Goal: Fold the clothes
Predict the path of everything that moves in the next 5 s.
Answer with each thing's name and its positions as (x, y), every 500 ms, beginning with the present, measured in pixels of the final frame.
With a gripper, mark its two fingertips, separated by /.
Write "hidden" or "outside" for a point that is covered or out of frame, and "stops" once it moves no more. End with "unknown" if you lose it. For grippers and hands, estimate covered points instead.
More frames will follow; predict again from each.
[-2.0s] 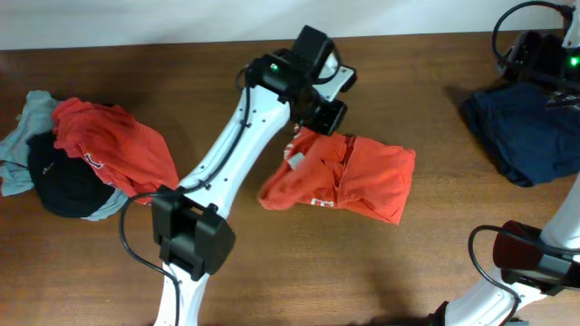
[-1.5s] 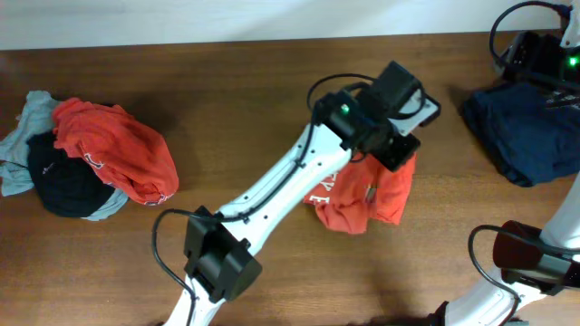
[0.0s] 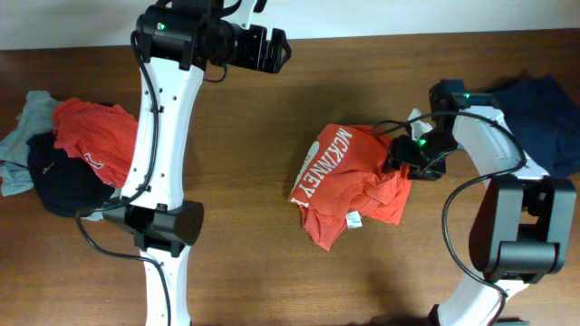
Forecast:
red T-shirt with white lettering: (353, 179) (356, 177) (356, 176) (356, 176) (356, 176) (365, 163) (380, 142) (418, 128) (470, 120) (522, 112) (534, 113)
robot's left gripper: (247, 46)/(291, 54) (243, 46)/(288, 54) (243, 48)/(287, 56) (233, 50)/(279, 57) (215, 49)/(262, 55) (215, 49)/(262, 55) (214, 49)/(261, 55) (213, 48)/(259, 54) (213, 49)/(260, 54) (218, 57)/(263, 62) (228, 52)/(273, 59)
robot's right gripper: (383, 169)/(407, 176) (400, 130)/(400, 130) (403, 123)/(438, 138) (357, 160)/(392, 171) (372, 174)/(411, 185) (371, 169)/(395, 179) (385, 154)/(386, 155) (455, 72)/(456, 73) (540, 65)/(541, 67) (576, 94)/(576, 95) outside

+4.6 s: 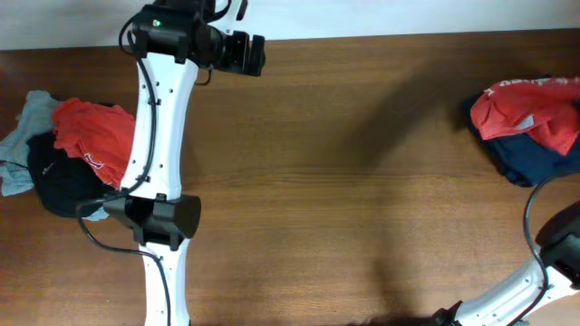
robot's left gripper: (220, 54)/(265, 60) (228, 52)/(273, 59) (228, 50)/(273, 57) (228, 48)/(273, 55) (229, 45)/(274, 52) (221, 27)/(269, 35) (184, 27)/(241, 35) (184, 37)/(241, 46) stops
robot's right gripper: (578, 107)/(578, 108) outside outside outside (566, 133)/(566, 133) outside (486, 49)/(537, 54) (468, 51)/(520, 52) (499, 93)/outside (439, 170)/(508, 139) (413, 194)/(463, 185)

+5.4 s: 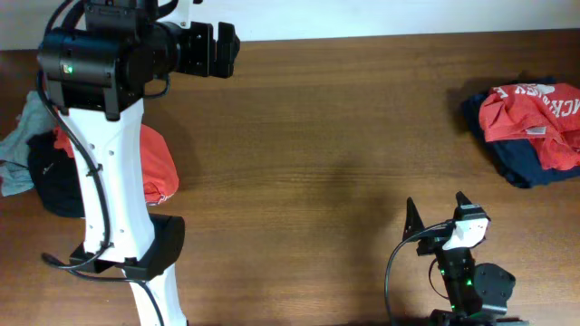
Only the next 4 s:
robot's left gripper: (184, 38)/(241, 46) (184, 38)/(241, 46) (179, 30)/(236, 38) (138, 48)/(201, 58) (154, 172)/(208, 180) (143, 202)/(195, 205) (147, 208)/(198, 211) stops

